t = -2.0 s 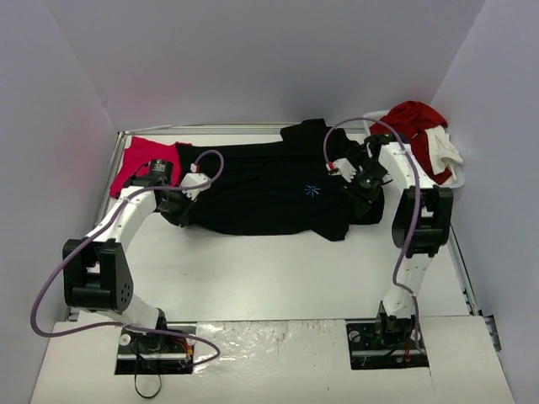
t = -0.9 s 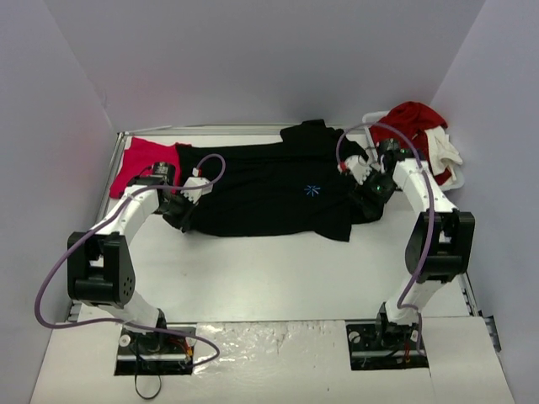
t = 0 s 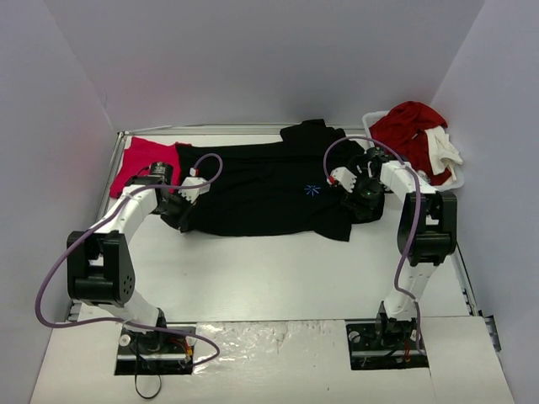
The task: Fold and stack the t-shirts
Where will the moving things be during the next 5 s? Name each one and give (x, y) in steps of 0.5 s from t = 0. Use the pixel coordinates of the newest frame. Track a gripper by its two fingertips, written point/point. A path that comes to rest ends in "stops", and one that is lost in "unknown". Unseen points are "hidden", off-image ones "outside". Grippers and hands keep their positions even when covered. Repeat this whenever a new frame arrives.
black t-shirt: (283, 186) (283, 186) (283, 186) (283, 185) (282, 188) (281, 194) (280, 198) (280, 198) (281, 194) stops
left gripper: (182, 232)/(184, 230) (182, 233)/(184, 231) (181, 234)/(184, 231) (181, 234)/(184, 231) (175, 241)/(177, 238) (164, 252)/(167, 249) (156, 260)/(158, 258) (157, 256)/(159, 253) (161, 239)/(164, 236) (167, 222)/(170, 218) (174, 225)/(193, 199)
right gripper: (342, 205)/(361, 220) (337, 202)/(358, 215) (339, 202)/(358, 213) (358, 199)/(366, 203) (368, 208)/(372, 209) (375, 224)/(378, 226) (379, 234)/(383, 237) (377, 221)/(380, 223) (368, 198)/(372, 200) (358, 176)/(363, 179) (344, 172)/(355, 183)

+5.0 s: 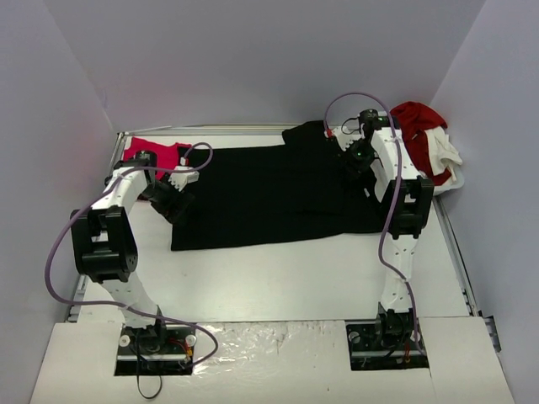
left gripper: (174, 225)/(194, 199) (169, 222)/(188, 195) (165, 220)/(183, 191) (165, 220)/(183, 192) (166, 222)/(184, 194) (166, 225)/(184, 196) (167, 227)/(184, 198) (166, 228)/(184, 199) (159, 232)/(174, 204) (162, 256)/(179, 229) (166, 268)/(186, 245)
right gripper: (344, 171)/(356, 182) (332, 184)/(345, 198) (322, 196)/(335, 213) (325, 204)/(335, 217) (333, 210)/(336, 213) (336, 195)/(340, 198) (324, 187)/(327, 189) (307, 176)/(320, 186) (326, 143)/(343, 164) (337, 183)/(354, 208) (350, 206)/(363, 230)

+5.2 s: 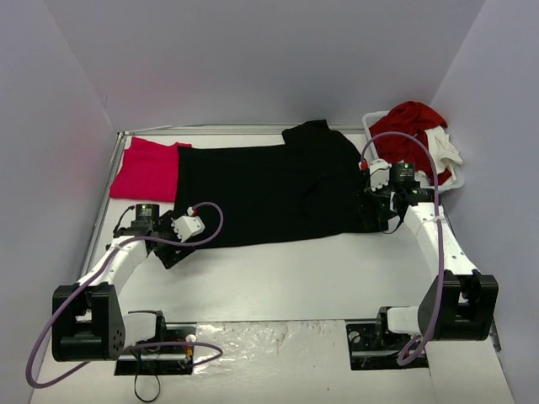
black t-shirt: (279, 190) (279, 190) (279, 190) (279, 190) (279, 190) (279, 190) (279, 190) (279, 191) (283, 203) (286, 218) (287, 225)
left gripper: (168, 269)/(189, 248) (168, 262)/(189, 243) (164, 254)/(167, 251) (162, 252)/(164, 249) (162, 252)/(164, 250) (162, 256)/(164, 253) (162, 256)/(164, 253) (159, 257)/(161, 254) (151, 268)/(154, 265) (144, 278)/(147, 275) (142, 283)/(144, 280)
right gripper: (357, 206)/(366, 230) (363, 207)/(371, 231) (361, 208)/(369, 231) (362, 208)/(374, 231) (369, 206)/(376, 226) (370, 212)/(376, 231) (374, 219)/(380, 232) (383, 226)/(386, 230) (394, 236)/(396, 238) (400, 249)/(402, 252) (403, 258)/(405, 260)

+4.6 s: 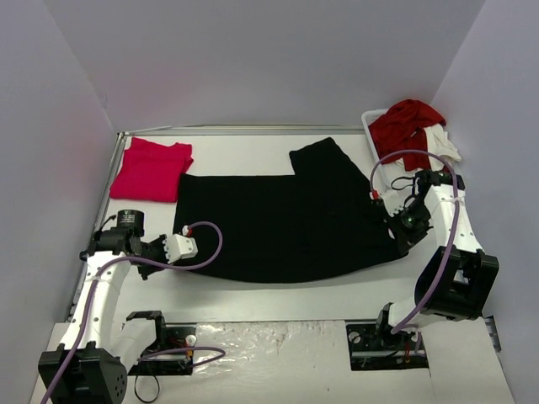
left gripper: (143, 279)/(146, 277) (142, 284)/(144, 281) (146, 282)/(163, 256) (157, 238)/(177, 216) (176, 198)/(192, 186) (182, 190)/(194, 180) (182, 189)/(191, 181) (183, 187)/(187, 183) (181, 185)/(184, 182) (177, 182)/(181, 180) (176, 186)/(179, 183)
right gripper: (401, 252)/(403, 254) (403, 259)/(406, 262) (383, 232)/(396, 257) (383, 179)/(390, 203) (348, 168)/(354, 190) (335, 171)/(341, 191) (332, 172)/(340, 192) (334, 172)/(341, 192) (333, 156)/(342, 176) (330, 130)/(339, 154) (326, 132)/(330, 155)

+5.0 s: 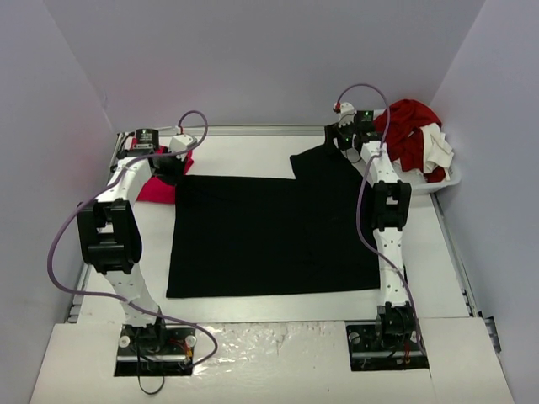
left gripper: (176, 186)/(179, 183) (177, 185)/(180, 183) (178, 187)/(182, 184) (178, 186)/(182, 184) (178, 185)/(181, 183) (177, 185)/(181, 182) (177, 186)/(180, 183) (177, 186)/(180, 184) (176, 189)/(179, 186) (172, 194)/(175, 191) (168, 211)/(172, 209)
right gripper: (326, 132)/(330, 155) (330, 137)/(333, 152) (329, 140)/(332, 152) (330, 145)/(332, 149) (334, 143)/(336, 147) (342, 140)/(344, 144) (349, 142)/(351, 146) (348, 145)/(351, 148) (352, 142)/(354, 145) (360, 147)/(362, 151) (365, 167)/(367, 171)

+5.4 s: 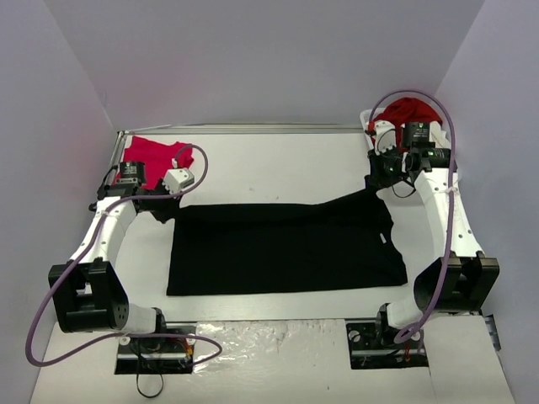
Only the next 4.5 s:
left gripper: (163, 223)/(166, 221) (163, 234)/(166, 232) (162, 241)/(165, 239) (161, 248)/(164, 245) (160, 260)/(180, 251) (159, 255)/(182, 244) (158, 239)/(179, 229) (157, 231)/(177, 221) stops
right gripper: (369, 185)/(371, 189) (373, 201)/(376, 204) (375, 210)/(377, 213) (376, 217)/(378, 221) (366, 221)/(374, 238) (358, 217)/(366, 240) (348, 211)/(354, 235) (342, 210)/(347, 234) (347, 227)/(350, 234) (349, 231)/(351, 235)

